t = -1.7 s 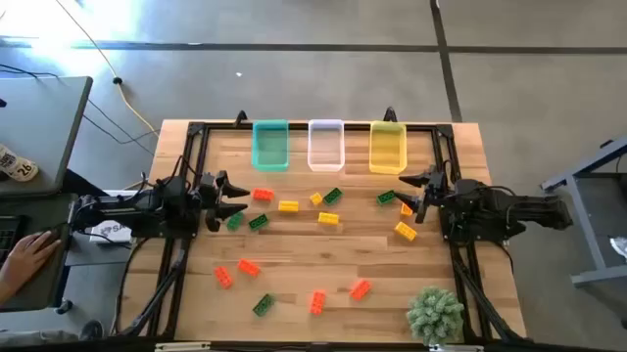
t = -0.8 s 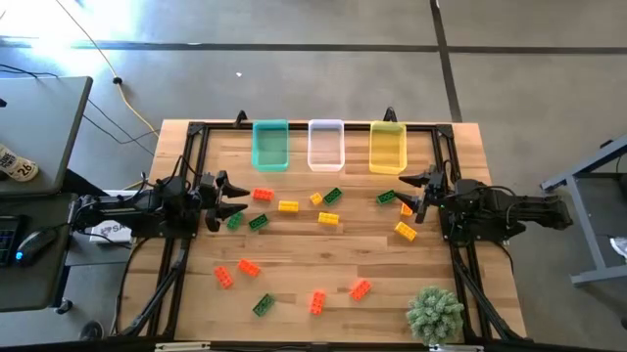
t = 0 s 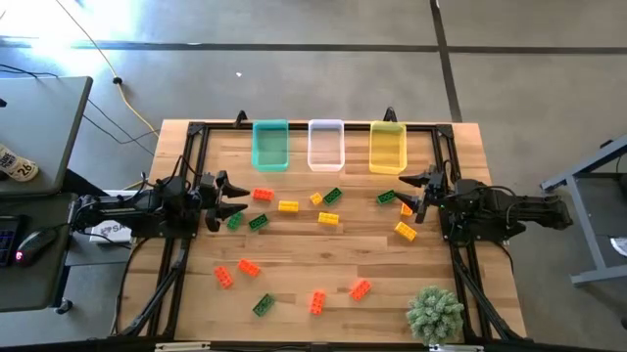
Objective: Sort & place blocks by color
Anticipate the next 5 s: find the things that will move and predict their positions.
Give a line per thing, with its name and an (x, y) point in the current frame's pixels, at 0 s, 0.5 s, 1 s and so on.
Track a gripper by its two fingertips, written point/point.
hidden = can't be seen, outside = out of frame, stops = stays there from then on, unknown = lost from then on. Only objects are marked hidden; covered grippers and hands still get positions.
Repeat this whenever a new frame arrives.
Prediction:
robot's left gripper: (250, 194)/(248, 206) (250, 194)/(248, 206) (250, 191)/(248, 202) (240, 172)/(237, 181) (234, 161)/(236, 174) (242, 176)/(247, 188) (249, 190)/(256, 200) (252, 202)/(259, 212) (255, 209)/(261, 220) (257, 212)/(263, 224) (256, 216)/(261, 225)

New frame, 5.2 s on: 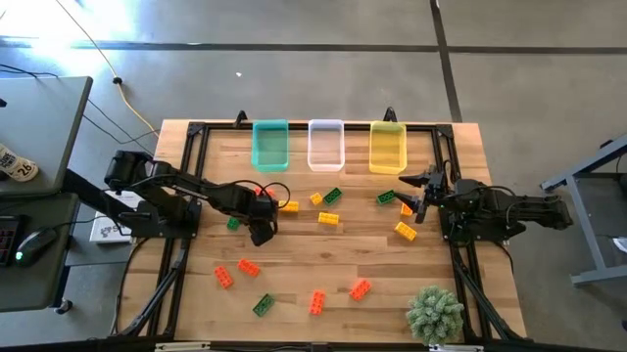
robot's left gripper: (258, 219)/(261, 224) (276, 213)/(278, 219) (279, 164)/(284, 168) (266, 146)/(272, 150) (270, 150)/(277, 155) (279, 144)/(288, 150) (267, 143)/(275, 151) (249, 158)/(256, 168) (249, 164)/(256, 175) stops
robot's right gripper: (394, 193)/(398, 179) (394, 193)/(398, 179) (394, 193)/(398, 180) (394, 193)/(397, 184) (395, 190)/(397, 184) (398, 184)/(397, 178) (386, 185)/(387, 179) (364, 191)/(368, 180) (338, 217)/(342, 202) (327, 227)/(330, 212) (328, 227)/(332, 212)

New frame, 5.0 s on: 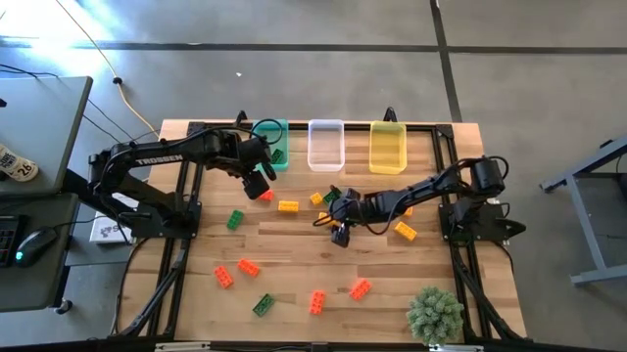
yellow block: (328, 218) (328, 218) (323, 218) (311, 189) (324, 149) (330, 138) (331, 150) (331, 156) (331, 156) hidden hidden
robot's left gripper: (250, 166)/(257, 177) (250, 164)/(257, 175) (251, 164)/(257, 175) (251, 164)/(257, 175) (252, 172)/(259, 183) (252, 184)/(261, 193) (256, 187)/(257, 199) (260, 187)/(259, 199) (259, 190)/(257, 201) (260, 193)/(259, 200) (266, 185)/(265, 191)
robot's right gripper: (328, 227)/(332, 212) (327, 227)/(332, 215) (322, 225)/(325, 220) (311, 192)/(314, 186) (329, 152)/(332, 147) (330, 143)/(334, 138) (330, 150)/(334, 144) (329, 150)/(335, 142) (330, 152)/(336, 144) (327, 159)/(332, 151) (312, 178)/(317, 171)

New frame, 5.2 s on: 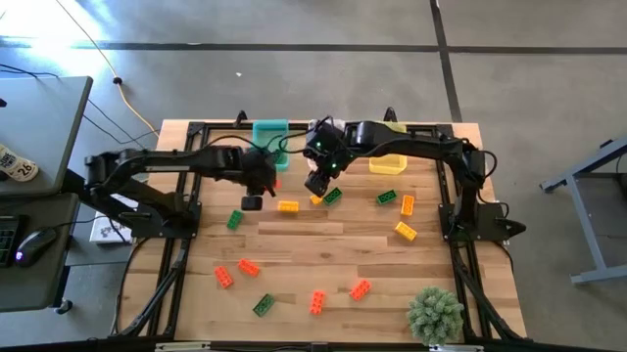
red-orange block: (270, 182) (271, 181) (279, 175) (281, 167) (283, 163) (290, 161) (316, 159) hidden hidden hidden (384, 152)
robot's left gripper: (267, 180)/(267, 187) (269, 178)/(269, 185) (282, 169)/(281, 176) (285, 162)/(285, 169) (289, 159)/(289, 167) (290, 158)/(290, 169) (288, 154)/(291, 170) (286, 151)/(290, 167) stops
robot's right gripper: (309, 185)/(314, 179) (292, 183)/(300, 174) (287, 177)/(296, 169) (288, 170)/(298, 163) (289, 168)/(294, 165) (295, 168)/(298, 166) (321, 168)/(324, 164) (352, 163)/(355, 159) (372, 155)/(374, 151) (383, 151)/(387, 147) (383, 149)/(387, 148)

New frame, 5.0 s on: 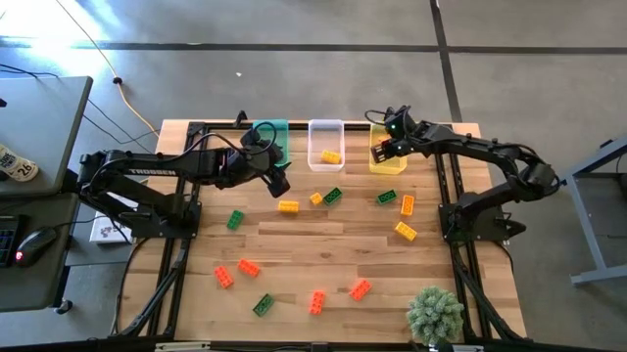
robot's left gripper: (283, 149)/(291, 162) (278, 150)/(287, 162) (272, 153)/(281, 165) (266, 153)/(276, 164) (269, 161)/(278, 172) (269, 161)/(278, 172) (269, 161)/(278, 172) (269, 161)/(278, 172) (269, 162)/(278, 173) (271, 167)/(279, 178) (273, 172)/(280, 182)
robot's right gripper: (383, 149)/(387, 148) (384, 148)/(390, 146) (368, 152)/(376, 148) (344, 162)/(348, 153) (333, 177)/(331, 164) (328, 197)/(324, 184) (330, 203)/(326, 192) (335, 200)/(331, 188) (335, 202)/(333, 194) (332, 200)/(332, 193) (327, 197)/(327, 191)

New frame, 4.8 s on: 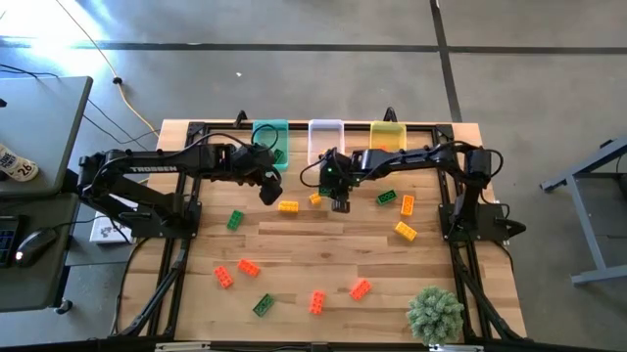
green block: (328, 191) hidden hidden (286, 173) (287, 172) (285, 168) (281, 160) (273, 153) stops
robot's left gripper: (272, 171)/(280, 182) (272, 172)/(280, 180) (283, 175)/(289, 181) (284, 174)/(290, 179) (288, 172)/(293, 177) (290, 171)/(292, 174) (271, 154)/(274, 156) (264, 148)/(267, 150) (264, 145)/(268, 148) (265, 143)/(272, 150) (263, 140)/(270, 148)
robot's right gripper: (329, 196)/(329, 190) (318, 198)/(318, 191) (304, 185)/(306, 178) (296, 181)/(298, 174) (292, 178)/(294, 170) (293, 179)/(295, 169) (295, 182)/(301, 167) (293, 187)/(301, 173) (303, 189)/(314, 180) (305, 191)/(317, 184) (307, 197)/(319, 190)

